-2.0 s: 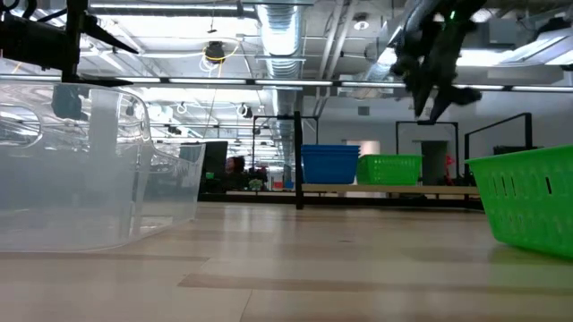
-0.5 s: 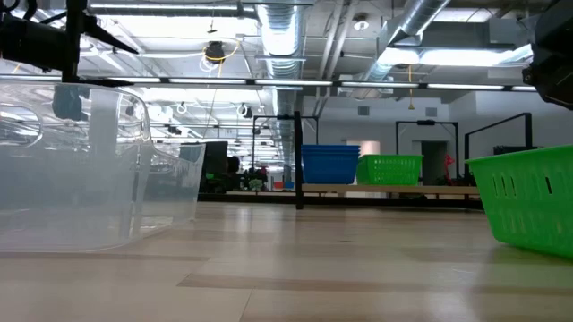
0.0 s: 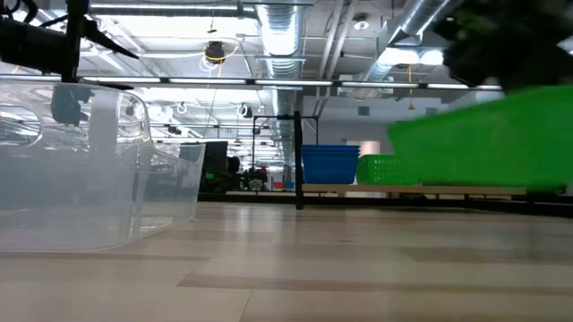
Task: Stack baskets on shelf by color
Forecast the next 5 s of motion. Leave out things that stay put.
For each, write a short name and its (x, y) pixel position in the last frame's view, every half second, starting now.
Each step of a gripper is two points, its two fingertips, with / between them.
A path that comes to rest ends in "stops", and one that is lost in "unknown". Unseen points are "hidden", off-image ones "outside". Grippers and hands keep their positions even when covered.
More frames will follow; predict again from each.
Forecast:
green plastic basket: (488, 143) (392, 98) (390, 137) (390, 141) (386, 143) (386, 145) (387, 152) (390, 166) stops
robot's left gripper: (134, 86)/(139, 60) (134, 88)/(139, 61) (134, 89)/(139, 62) (134, 89)/(139, 62) (133, 90)/(139, 64) (133, 90)/(139, 64) (133, 90)/(139, 64) (134, 90)/(139, 64) (133, 93)/(139, 66) (132, 98)/(139, 72) (132, 99)/(138, 73)
robot's right gripper: (519, 122)/(521, 123) (408, 92)/(408, 92) (402, 131)/(402, 131) (401, 135)/(402, 136) (396, 138)/(399, 140) (396, 137)/(400, 140) (393, 135)/(402, 142) (403, 105)/(416, 115) (513, 7)/(525, 24) outside outside

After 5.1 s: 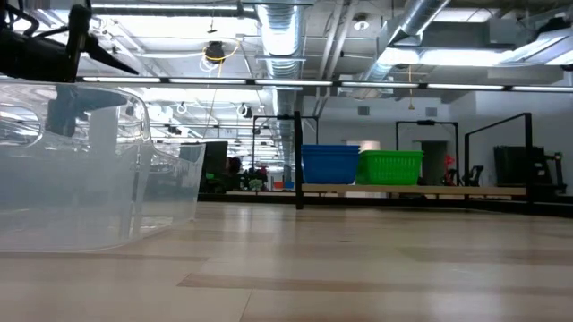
green plastic basket: hidden hidden hidden hidden hidden (503, 100) (383, 97) (381, 126) (384, 131) (387, 135) (387, 137)
robot's right gripper: outside outside outside outside outside (501, 115)/(501, 116) (398, 100)/(399, 100) (396, 131)/(397, 131) (402, 138)/(404, 139) stops

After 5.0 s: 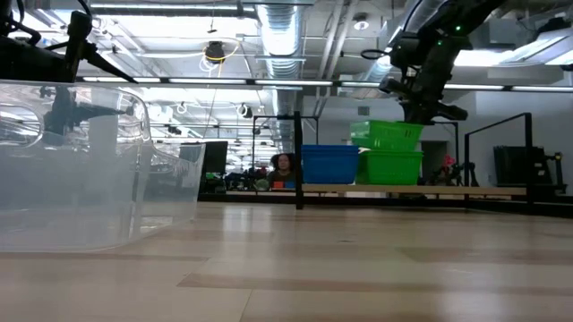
green plastic basket: (387, 137) (387, 138) (386, 138) (386, 141) (387, 152) (389, 163) stops
robot's left gripper: (131, 112)/(138, 85) (131, 112)/(138, 85) (131, 112)/(138, 85) (131, 112)/(138, 85) (131, 112)/(138, 85) (131, 112)/(138, 85) (139, 87)/(142, 55) (137, 79)/(152, 50) (156, 30)/outside outside outside
robot's right gripper: (403, 139)/(405, 140) (403, 139)/(405, 140) (403, 140)/(406, 141) (402, 141)/(405, 142) (399, 156)/(404, 157) (394, 135)/(406, 140) (378, 80)/(389, 92) (349, 77)/(357, 91) (269, 74)/(272, 91) (187, 113)/(197, 124) (184, 145)/(194, 151)

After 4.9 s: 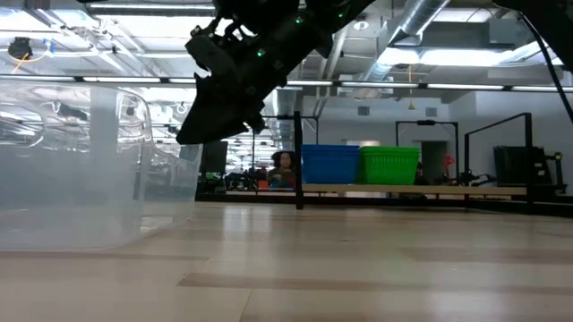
clear plastic bin: (91, 170) (92, 169) (121, 151) (253, 83) (400, 48) (445, 97) (443, 117) (450, 71) (464, 71) (476, 127) (488, 182)
robot's left gripper: outside outside outside outside outside outside (162, 0)/outside stops
robot's right gripper: (184, 144)/(194, 151) (185, 130)/(194, 137) (195, 171)/(203, 174) (268, 165)/(268, 165) (379, 81)/(378, 81) (432, 103)/(432, 103) (435, 131)/(435, 131) (437, 94)/(437, 94) (432, 101)/(432, 101) (440, 175)/(439, 176) (428, 132)/(418, 138)

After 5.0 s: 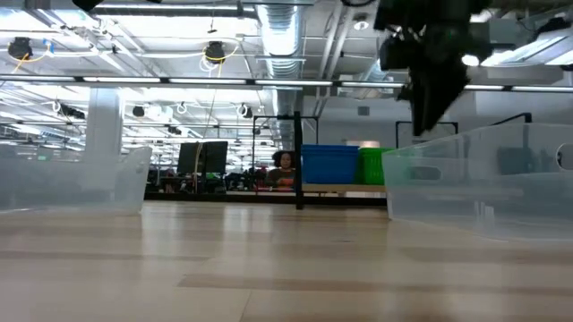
clear plastic bin: (488, 182) (488, 182) (488, 182) (470, 145) (453, 109) (440, 90) (447, 132) (450, 145) (453, 152) (456, 160) (456, 163)
robot's right gripper: (428, 132)/(418, 138) (548, 25)/(498, 65) outside/(546, 155) outside (443, 37)/(443, 37) (446, 107)/(446, 107) (465, 150)/(465, 150) (462, 155)/(462, 155) (468, 165)/(468, 165) (469, 176)/(469, 176) (470, 176)/(467, 175)

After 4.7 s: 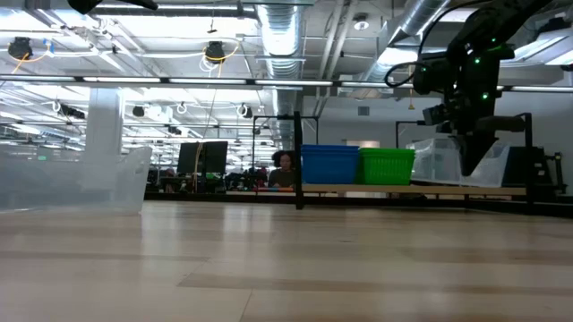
clear plastic bin: (64, 181) (64, 181) (64, 181) (64, 181) (78, 181) (131, 181) (236, 183) (279, 183) (287, 182) (378, 176) (396, 175)
robot's left gripper: (158, 9)/outside (158, 9)/outside (149, 17)/outside (90, 76)/(107, 66) (103, 134)/(108, 135) (241, 159)/(241, 159) outside (188, 86)/(188, 86) (201, 169)/(201, 169) (310, 103)/(310, 103) (319, 69)/(319, 69)
robot's right gripper: (468, 175)/(468, 175) (471, 176)/(465, 175) (440, 115)/(436, 116) (407, 71)/(404, 77) (388, 42)/(385, 53) (403, 13)/(396, 32) (411, 8)/(406, 30) (391, 25)/(393, 48) (397, 33)/(396, 60) (398, 28)/(402, 63) (416, 36)/(404, 84)

